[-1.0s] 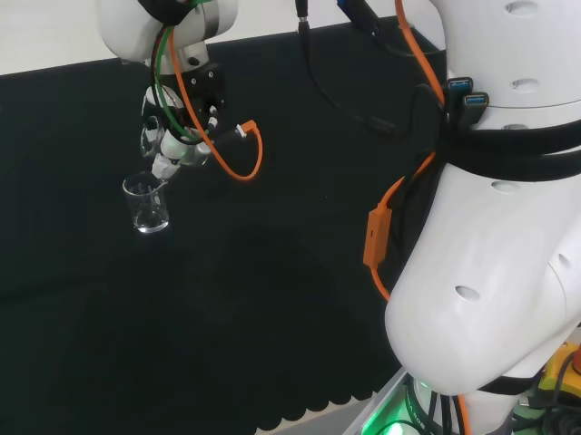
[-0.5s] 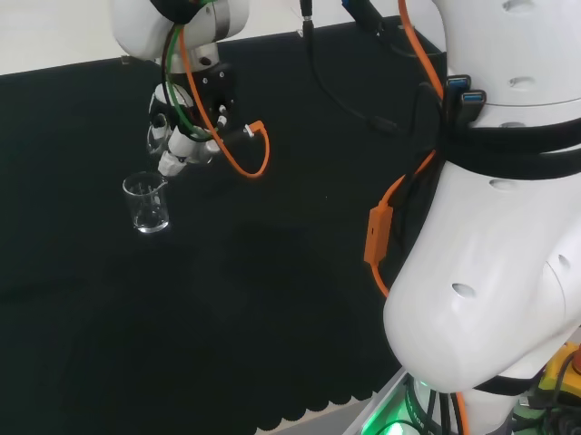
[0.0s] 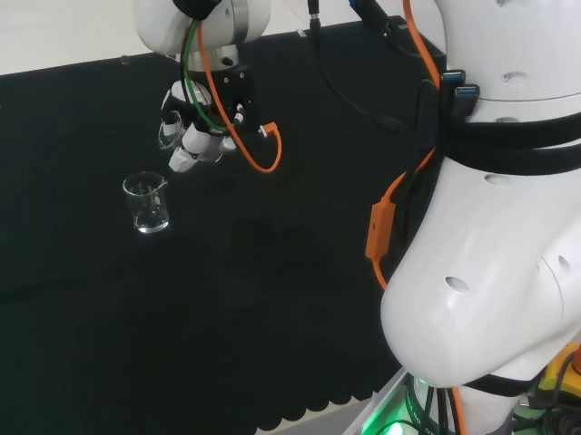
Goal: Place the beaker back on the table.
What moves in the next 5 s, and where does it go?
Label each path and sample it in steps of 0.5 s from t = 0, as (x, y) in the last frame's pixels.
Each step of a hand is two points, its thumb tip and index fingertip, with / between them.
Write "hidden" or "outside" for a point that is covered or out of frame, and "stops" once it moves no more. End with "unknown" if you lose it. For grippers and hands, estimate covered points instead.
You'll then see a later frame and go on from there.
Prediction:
clear glass beaker: (192, 141) (196, 143) (202, 148) (207, 155) (208, 162) (210, 165) (210, 169) (214, 173) stops
robot hand: (176, 168)/(168, 132) (178, 167)/(172, 134) (182, 170)/(179, 139) (187, 174)/(182, 146) (188, 179)/(183, 151) (190, 179)/(185, 153) (191, 182)/(187, 157) (194, 187)/(191, 161) (195, 186)/(192, 159) (198, 182)/(196, 150) (202, 180)/(200, 143)

